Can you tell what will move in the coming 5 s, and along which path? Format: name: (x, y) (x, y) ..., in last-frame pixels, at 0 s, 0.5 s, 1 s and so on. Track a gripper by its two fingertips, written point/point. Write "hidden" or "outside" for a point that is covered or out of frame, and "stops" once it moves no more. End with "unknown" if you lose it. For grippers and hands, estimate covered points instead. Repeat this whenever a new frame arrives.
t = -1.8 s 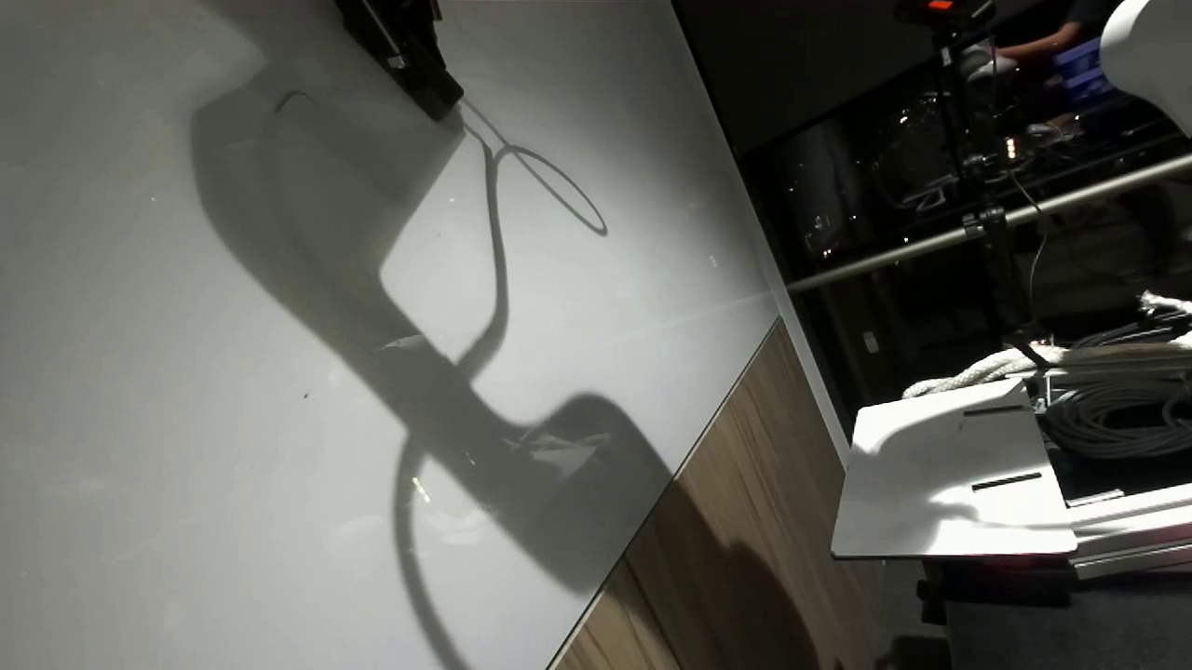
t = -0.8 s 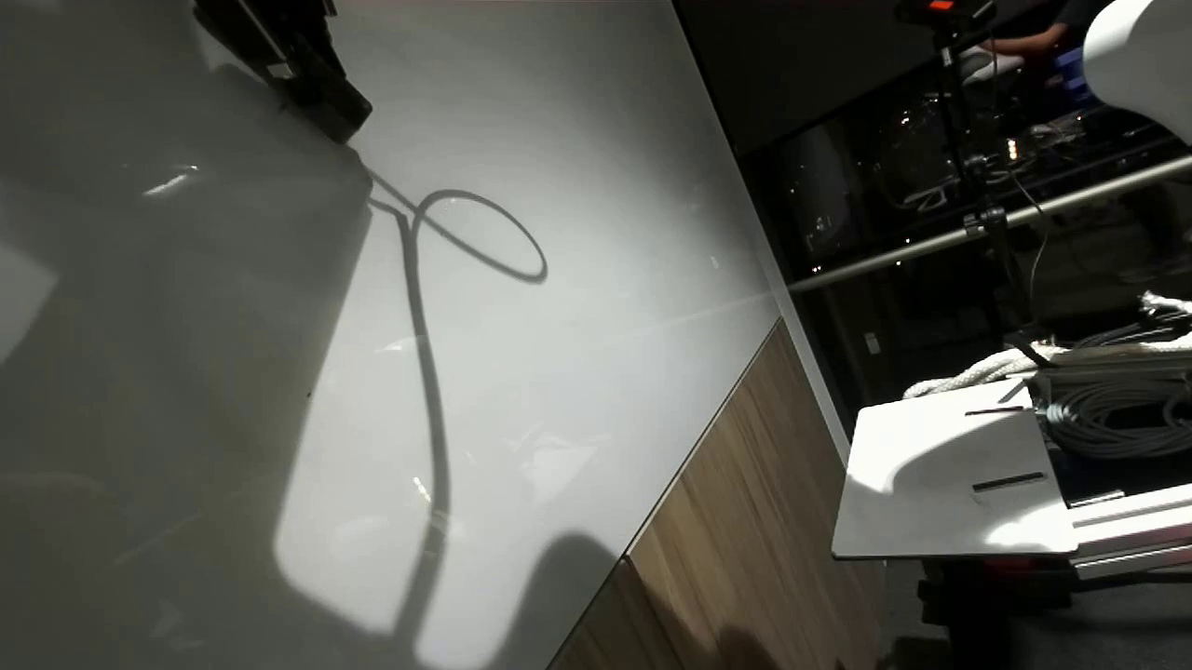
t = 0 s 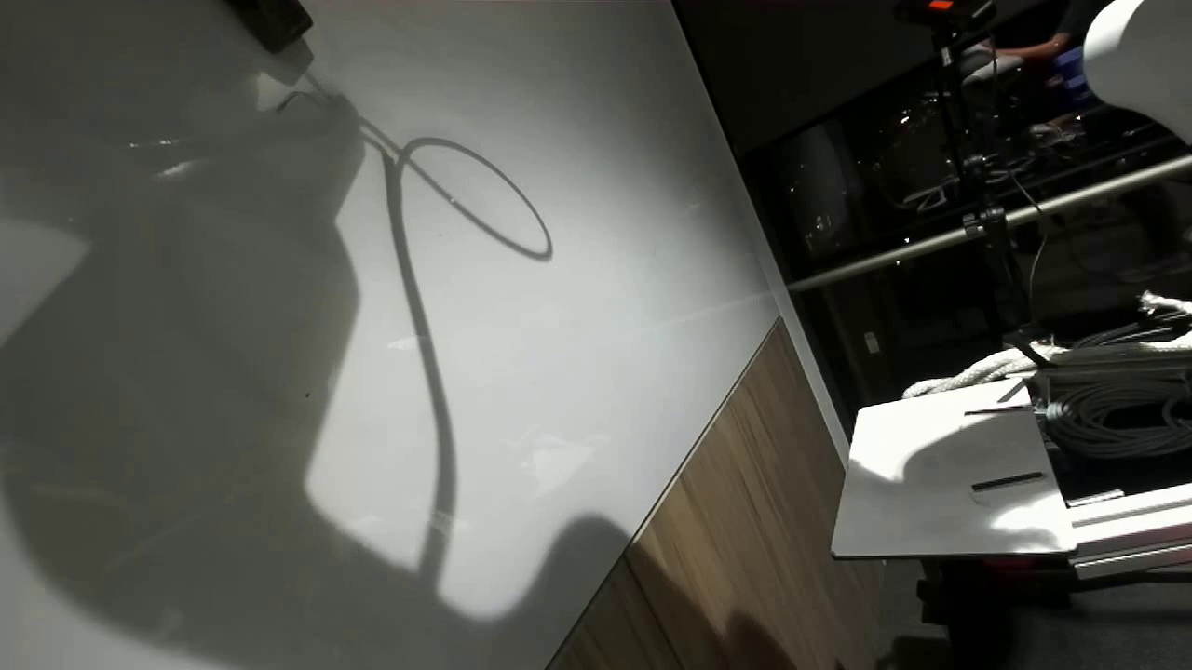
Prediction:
black whiteboard eraser: (259, 9) (252, 24) (244, 39) (247, 52) (282, 60) (277, 67) (212, 75) (211, 38) (273, 41) (365, 125) (407, 151)
gripper: outside/(251, 5) (278, 5)/(245, 18) (271, 52)/(238, 68) (293, 58)/(262, 75) (335, 69)/(309, 88) (331, 72)/(304, 91) (246, 88)/(214, 113) (245, 14)/(215, 38) (279, 9)/(250, 29) (414, 133)/(394, 153) (476, 154)/(459, 173)

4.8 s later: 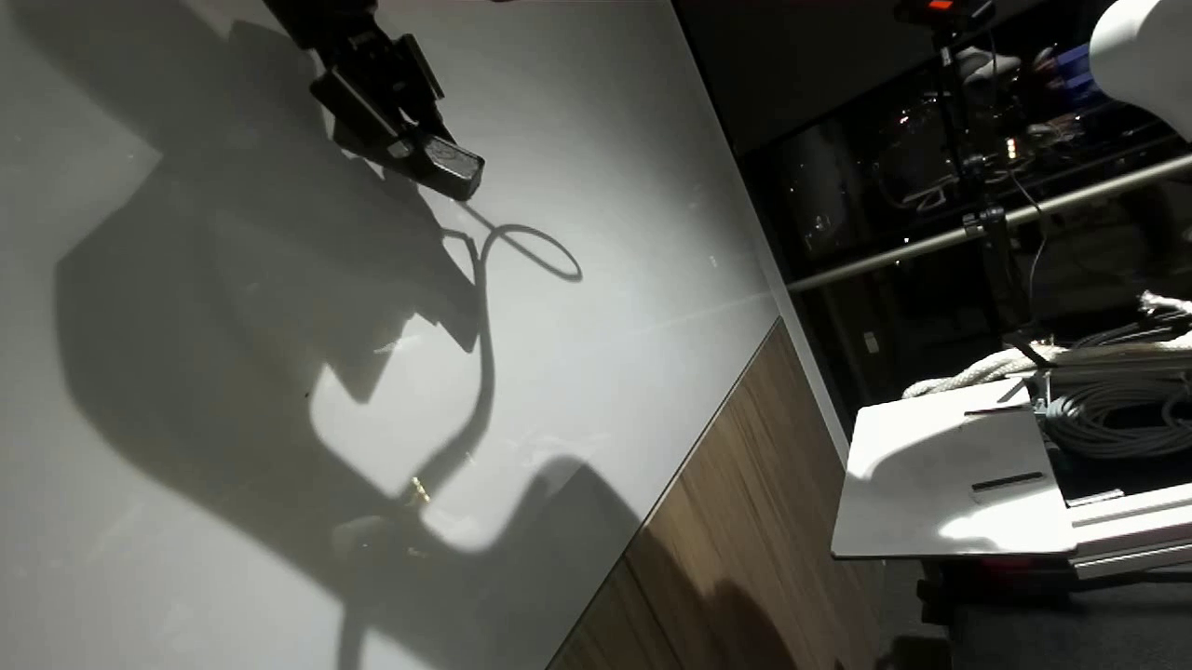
black whiteboard eraser: (406, 155) (409, 146) (411, 137) (418, 121) (439, 78) (461, 34) (477, 2) hidden hidden hidden (757, 73)
gripper: (451, 153)/(433, 174) (502, 149)/(487, 167) (502, 145)/(484, 160) (455, 132)/(427, 146) (451, 101)/(417, 114) (494, 44)/(455, 54) outside outside outside outside (772, 66)/(769, 75)

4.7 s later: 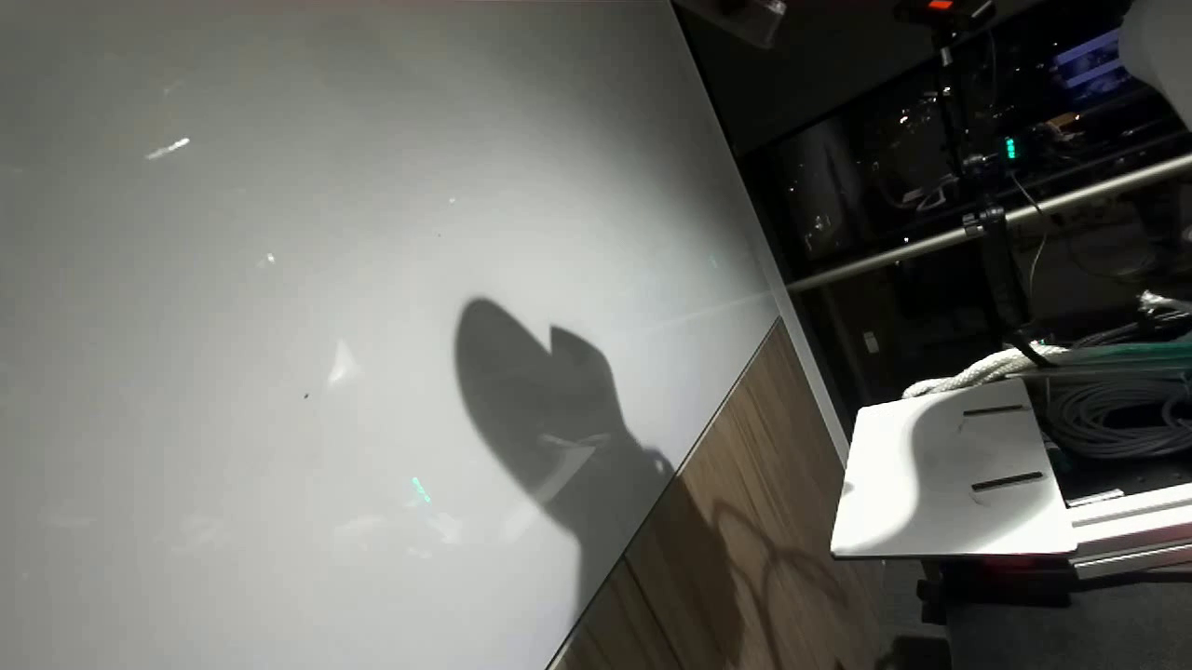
black whiteboard eraser: (726, 11) (784, 126) (809, 240) (798, 300) (832, 346) (853, 379) (866, 409) (869, 422) (868, 429) (867, 432) (858, 460)
gripper: (743, 4)/(737, 11) (807, 127)/(809, 137) (833, 247)/(839, 260) (809, 302)/(813, 317) (844, 331)/(846, 348) (896, 387)/(898, 408) (892, 408)/(894, 429) (892, 420)/(892, 442) (889, 424)/(888, 445) (889, 424)/(888, 446) (901, 421)/(902, 460)

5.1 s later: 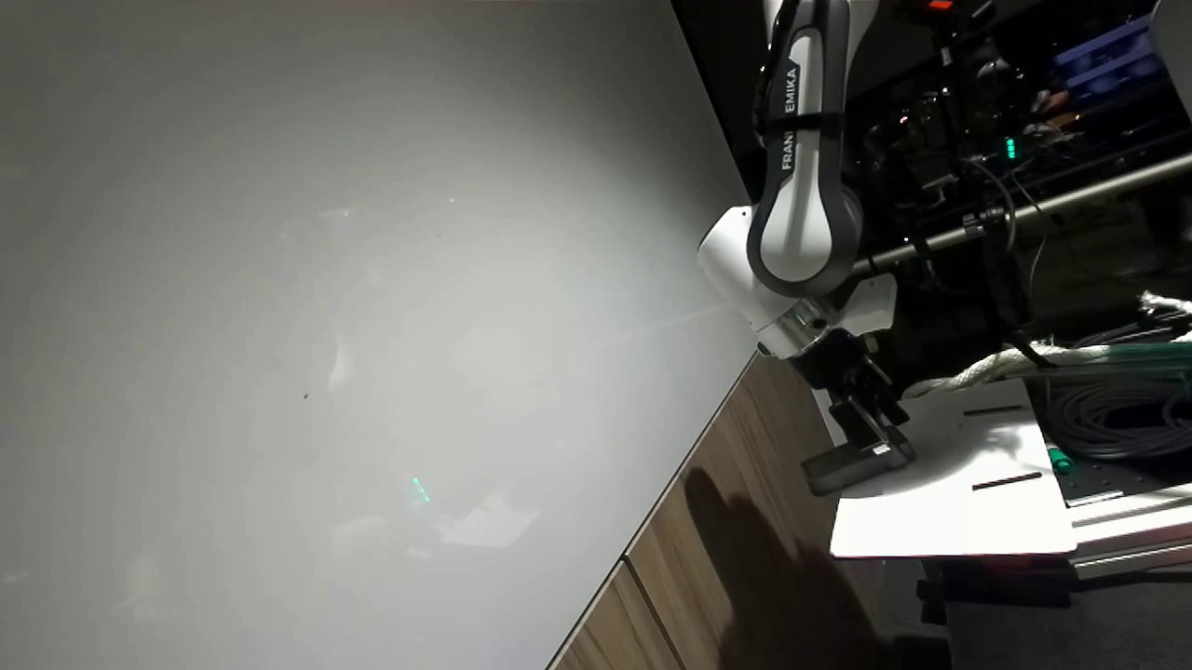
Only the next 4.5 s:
gripper: (902, 423)/(903, 462) (894, 423)/(895, 462) (878, 422)/(881, 460) (888, 429)/(893, 468) (898, 437)/(909, 478) (889, 415)/(906, 457) (829, 364)/(841, 400) (795, 340)/(804, 373) (797, 342)/(806, 375) unknown

